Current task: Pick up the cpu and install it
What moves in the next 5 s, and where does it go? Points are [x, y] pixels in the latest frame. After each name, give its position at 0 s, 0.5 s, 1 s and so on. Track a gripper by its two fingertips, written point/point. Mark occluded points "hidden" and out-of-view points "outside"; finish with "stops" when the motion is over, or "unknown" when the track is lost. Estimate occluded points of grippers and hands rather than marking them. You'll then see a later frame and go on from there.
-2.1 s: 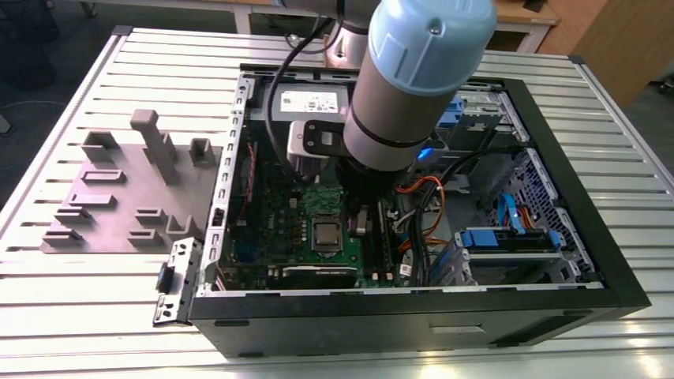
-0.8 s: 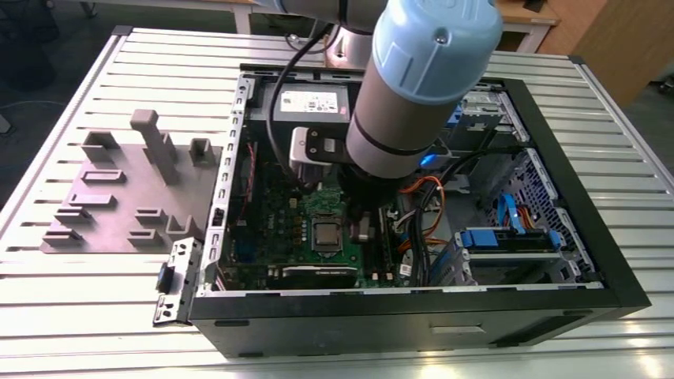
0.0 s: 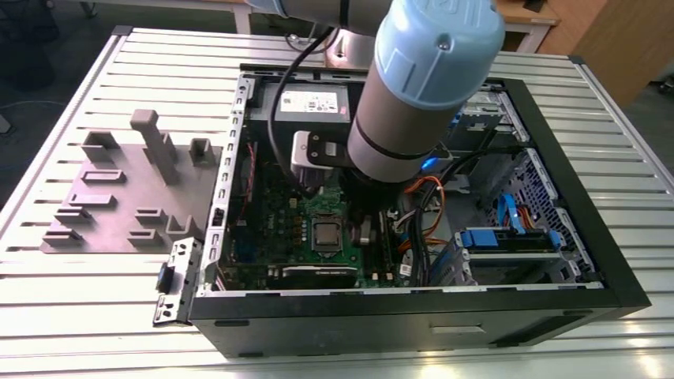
gripper: [354, 230]/[354, 230] [353, 233]/[353, 234] [353, 237]/[353, 238] [353, 241]/[353, 241] [353, 244]/[353, 244] stops

